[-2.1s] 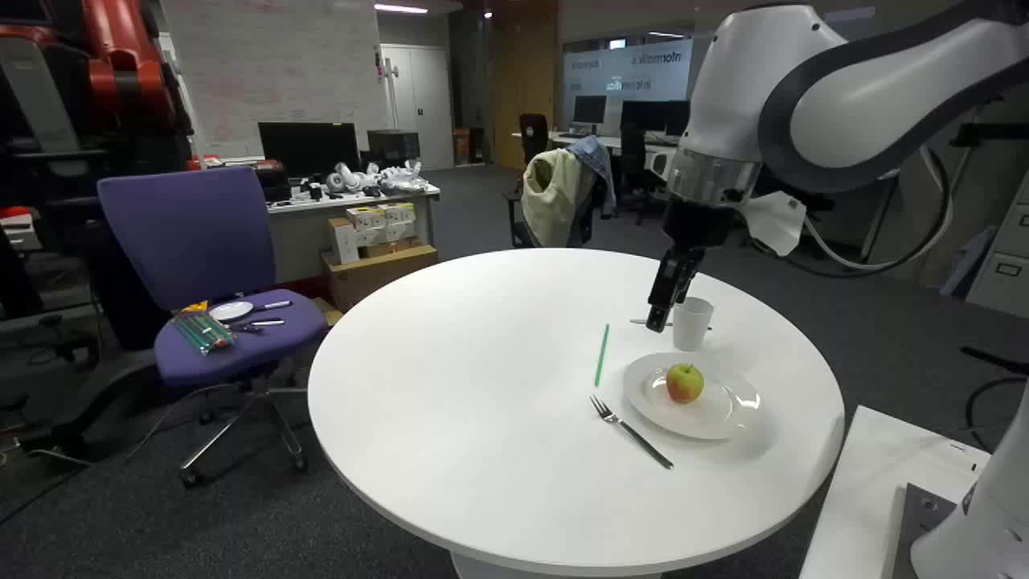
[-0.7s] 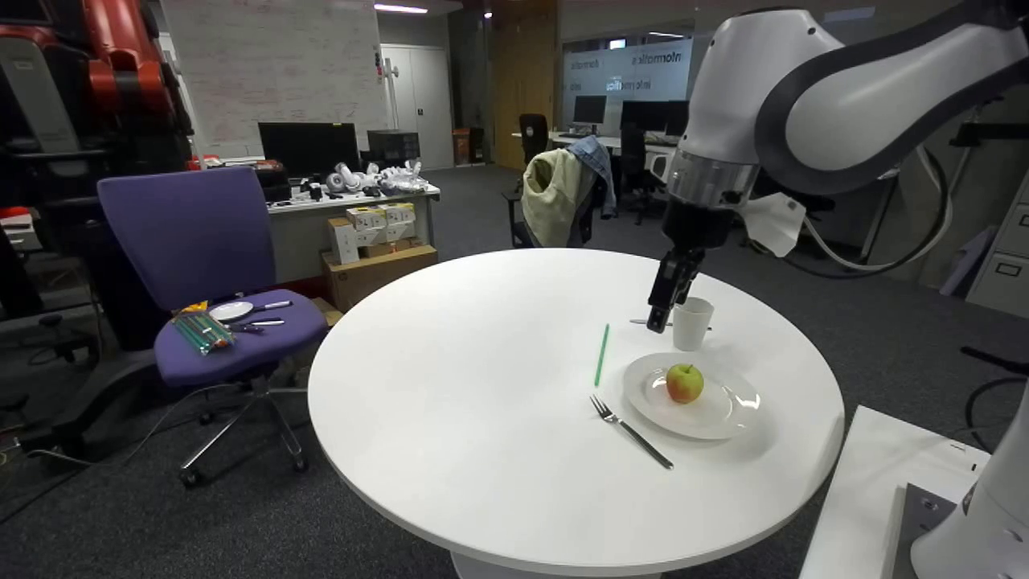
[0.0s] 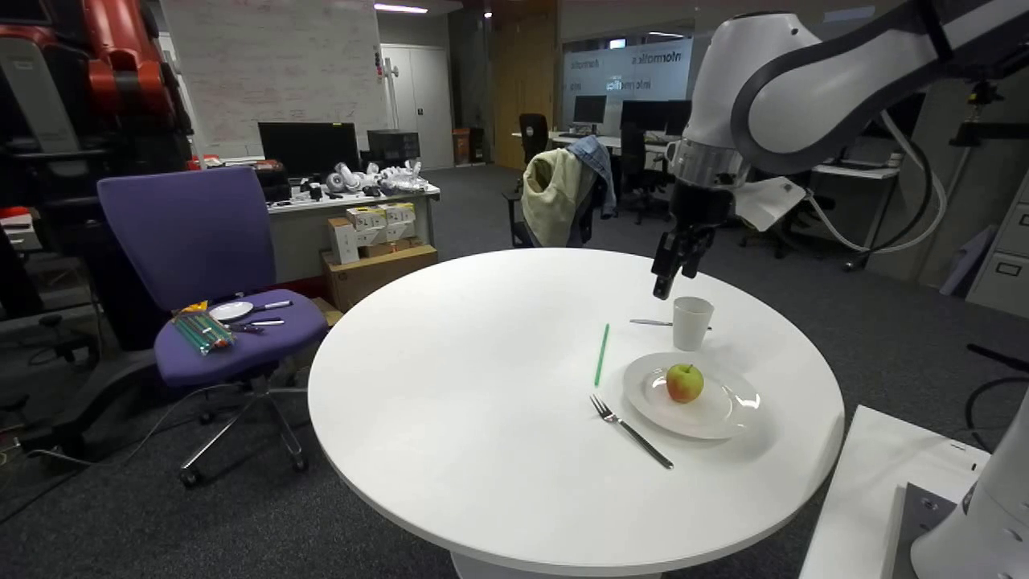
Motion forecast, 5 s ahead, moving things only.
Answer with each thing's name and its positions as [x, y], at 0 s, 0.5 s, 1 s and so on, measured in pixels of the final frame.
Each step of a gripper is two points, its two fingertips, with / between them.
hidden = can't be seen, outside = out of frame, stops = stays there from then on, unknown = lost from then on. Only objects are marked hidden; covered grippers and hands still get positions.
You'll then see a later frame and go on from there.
gripper: [685, 277]/[660, 297] [674, 258]/[651, 277] [671, 248]/[660, 269] [668, 250]/[658, 270] [666, 248]/[655, 268] [662, 225]/[646, 242] [676, 216]/[659, 233] [694, 220]/[684, 238] [700, 224]/[696, 241] [699, 227]/[696, 244] [711, 240]/[706, 257]

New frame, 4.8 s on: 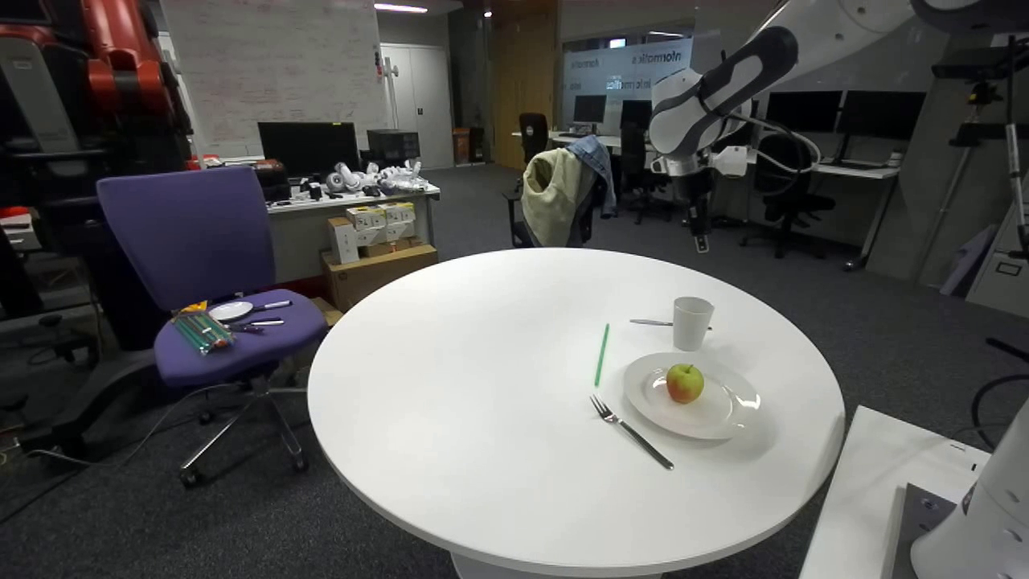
gripper: [708, 234]/[705, 251] [704, 252]/[698, 271] [697, 268]/[697, 285] [702, 266]/[705, 279] [703, 272]/[712, 285] [714, 275]/[724, 288] [714, 291]/[721, 305] [719, 289]/[724, 305] stops

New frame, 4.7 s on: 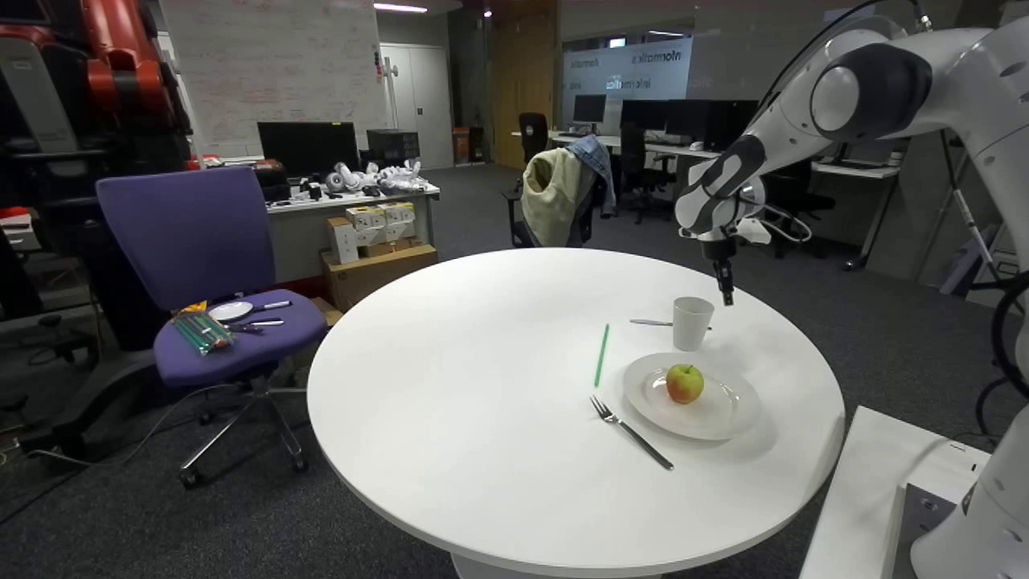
gripper: [725, 290]/[730, 305] [723, 293]/[729, 309] [752, 298]/[759, 315] [740, 307]/[752, 323] [725, 320]/[736, 334] [717, 324]/[727, 338] [713, 320]/[721, 335] [710, 318]/[717, 334] [703, 319]/[710, 336] [703, 331]/[706, 340] [705, 337]/[705, 337]

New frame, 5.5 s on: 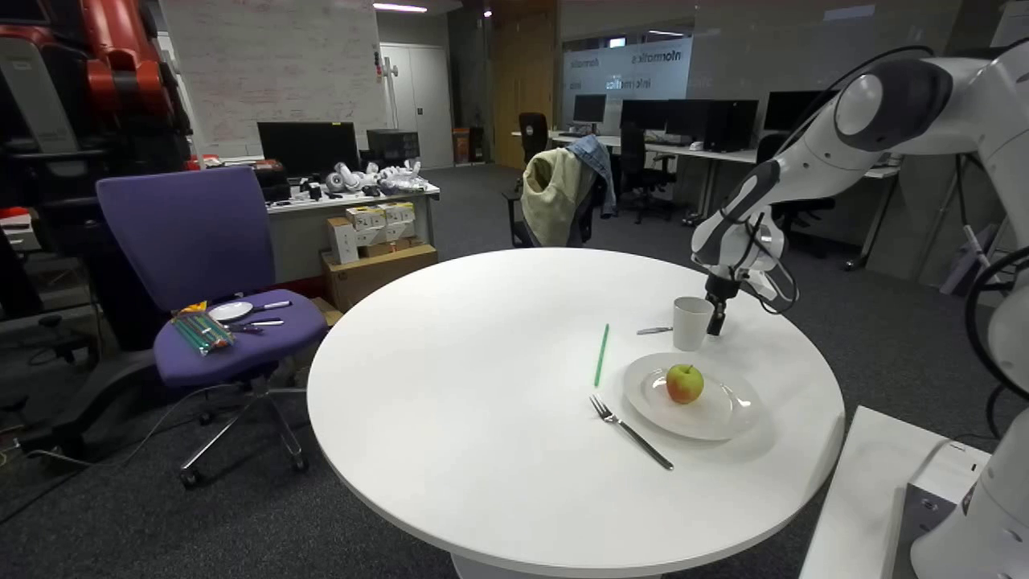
gripper: [705, 333]/[706, 338] [711, 307]/[714, 322] [712, 310]/[718, 328] [707, 312]/[721, 332] [706, 316]/[726, 335] [714, 317]/[738, 333] [709, 315]/[733, 331] [705, 317]/[729, 333] [699, 321]/[723, 337] [702, 322]/[714, 330] [707, 324]/[709, 326]

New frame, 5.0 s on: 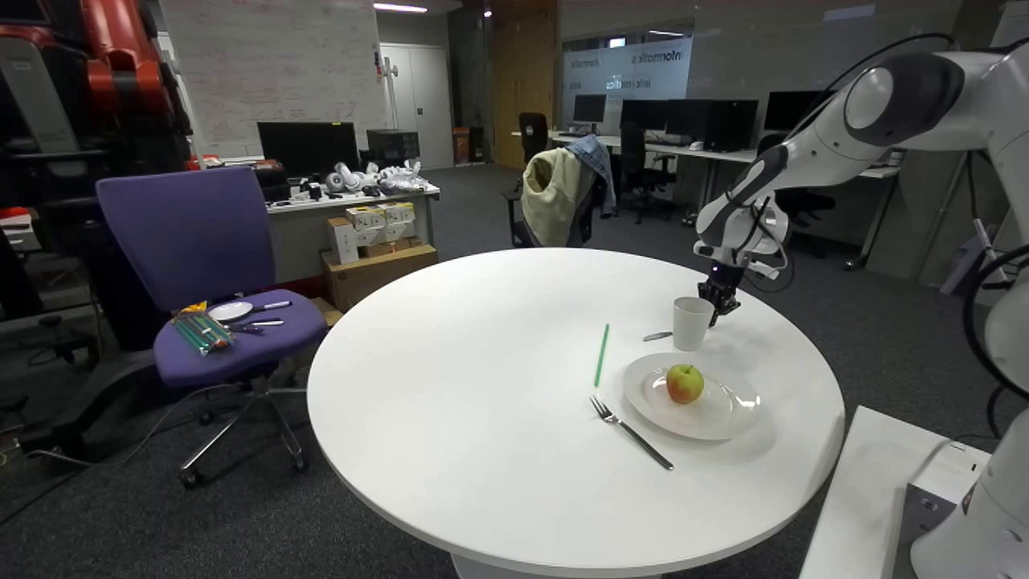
silver table knife: [679, 331] [681, 329] [693, 320] [698, 317] [696, 313] [698, 309] [701, 306] [707, 292] [711, 291] [721, 280] [727, 270]
gripper: [707, 324]/[709, 326] [711, 323]/[713, 325] [727, 317]/[729, 319] [732, 316]/[734, 318] [733, 316]/[733, 318] [734, 312]/[734, 314] [737, 305]/[737, 308] [740, 288]/[741, 290] [743, 285]/[744, 287] [756, 274]/[757, 276] [768, 262]/[769, 264]

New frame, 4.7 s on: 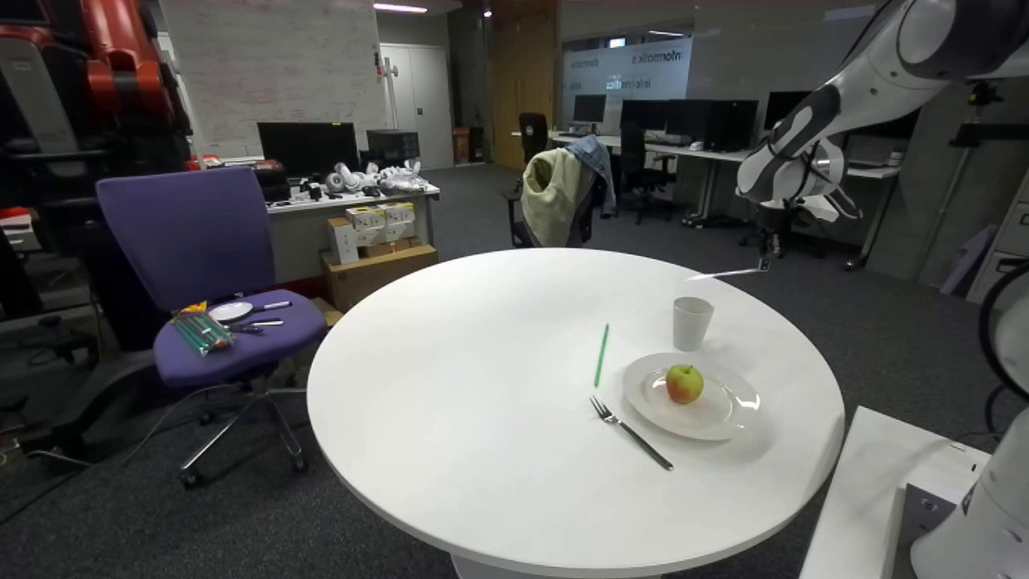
silver table knife: [725, 275] [728, 267] [730, 265] [731, 274] [729, 282] [724, 290] [720, 299] [719, 297] [721, 292] [726, 296] [732, 302]
gripper: [762, 267]/[763, 269] [771, 259]/[772, 262] [774, 258]/[775, 261] [774, 264]/[776, 266] [777, 271]/[779, 274] [775, 276]/[777, 279] [769, 288]/[771, 291] [769, 297]/[771, 299] [771, 294]/[771, 296] [776, 299]/[776, 301] [778, 304]/[778, 306]

